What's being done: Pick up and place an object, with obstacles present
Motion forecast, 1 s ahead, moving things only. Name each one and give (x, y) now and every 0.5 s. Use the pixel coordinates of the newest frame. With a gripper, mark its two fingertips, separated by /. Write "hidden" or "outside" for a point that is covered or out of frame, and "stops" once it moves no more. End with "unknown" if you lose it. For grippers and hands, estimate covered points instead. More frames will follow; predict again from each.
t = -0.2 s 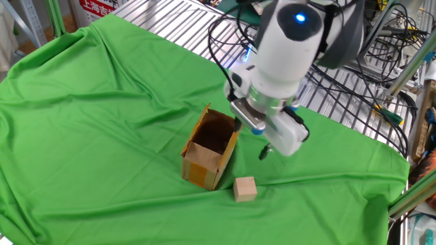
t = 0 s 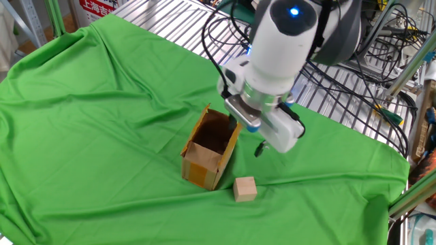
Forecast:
gripper: (233, 130)/(257, 154) (218, 127)/(246, 149) (202, 127)/(231, 147)

